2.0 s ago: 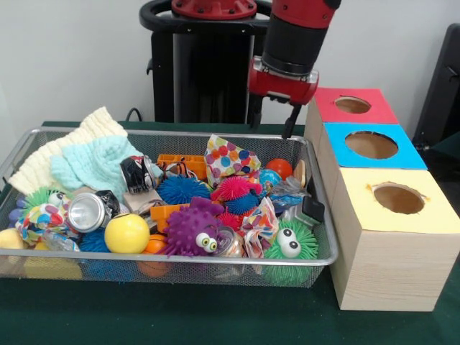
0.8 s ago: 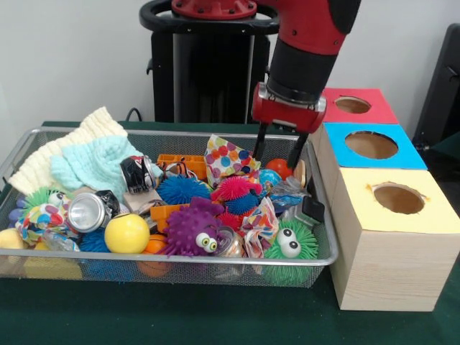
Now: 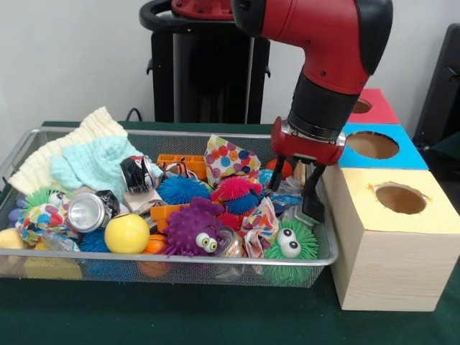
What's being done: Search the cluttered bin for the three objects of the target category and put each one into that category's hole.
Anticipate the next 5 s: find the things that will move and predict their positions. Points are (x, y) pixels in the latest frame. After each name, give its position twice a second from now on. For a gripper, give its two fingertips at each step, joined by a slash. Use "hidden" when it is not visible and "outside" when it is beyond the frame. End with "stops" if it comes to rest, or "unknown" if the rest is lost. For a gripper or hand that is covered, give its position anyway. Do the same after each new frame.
crushed clear plastic bottle with blue label: (287, 194) (286, 194) (287, 192) (289, 194) (289, 193) (289, 193) (289, 193) (289, 194) (282, 195) (280, 195) (276, 197)
clear bottle with black cap: (303, 213) (303, 213) (301, 215) (293, 220) (297, 218) stops
gripper: (296, 194)/(273, 189) (296, 194)/(272, 190) (283, 209)/(259, 204) (268, 220)/(243, 215) (296, 199)/(272, 195) (309, 172)/(285, 168) (291, 167)/(266, 162) (287, 178)/(263, 174) (284, 187)/(262, 183) (284, 187)/(262, 183) (279, 187)/(256, 183)

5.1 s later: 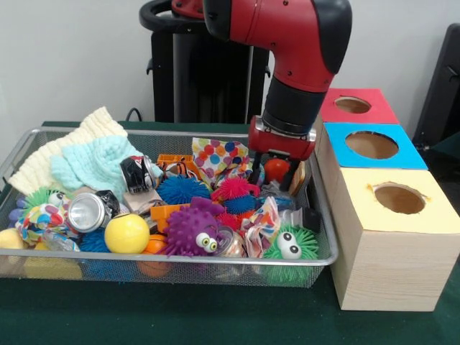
gripper: (274, 188)/(252, 184) (261, 188)/(261, 188) (261, 188)/(261, 188) (264, 182)/(264, 182) (266, 180)/(259, 178) (275, 182)/(250, 177) (275, 186)/(251, 181) (279, 184)/(256, 180) (283, 186)/(260, 182) (277, 187)/(254, 182) (256, 188)/(254, 188)

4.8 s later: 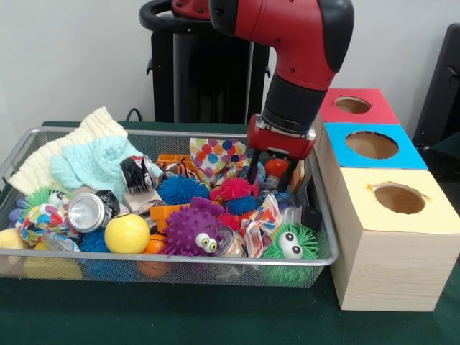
gripper: (273, 188)/(250, 183) (254, 190)/(254, 190) (252, 193)/(252, 193) (259, 182)/(259, 182) (264, 176)/(264, 176) (271, 175)/(269, 175) (284, 175)/(259, 171) (283, 177)/(259, 173) (277, 194)/(255, 190) (275, 201)/(254, 197) (275, 201)/(254, 197)

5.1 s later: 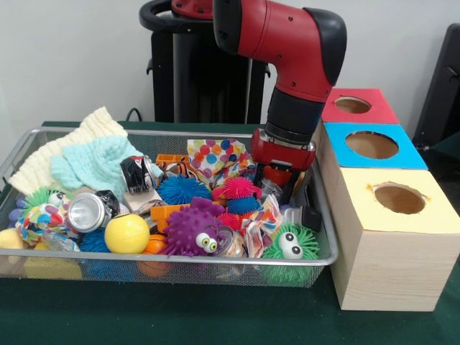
crushed clear plastic bottle with blue label: (272, 193) (271, 193) (268, 191) (266, 189) (266, 172) (278, 136) (297, 105) (315, 90) (326, 91) (335, 101) (340, 113)
gripper: (275, 201)/(255, 197) (275, 201)/(254, 197) (272, 199)/(251, 195) (271, 197)/(251, 193) (275, 176)/(254, 172) (286, 132)/(266, 128) (307, 101)/(288, 97) (324, 88)/(306, 84) (334, 85)/(316, 81) (346, 96)/(328, 92) (355, 111)/(337, 106)

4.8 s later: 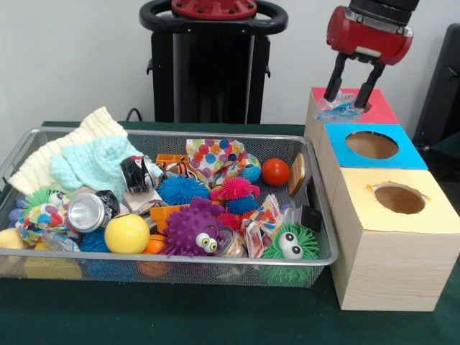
crushed clear plastic bottle with blue label: (339, 108) (341, 118) (340, 129) (320, 135) (311, 134) (330, 104) (341, 97) (342, 115) (343, 135) (350, 137) (362, 139)
gripper: (349, 105)/(330, 100) (355, 114)/(337, 109) (348, 123)/(332, 118) (325, 128)/(309, 123) (315, 130)/(299, 124) (340, 92)/(322, 86) (354, 67)/(335, 61) (350, 110)/(332, 105) (350, 130)/(334, 125) (359, 131)/(343, 125) (373, 132)/(358, 126)

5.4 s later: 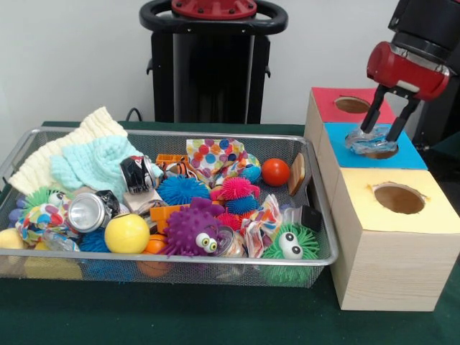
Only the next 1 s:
gripper: (383, 135)/(368, 130) (388, 141)/(373, 136) (389, 153)/(372, 148)

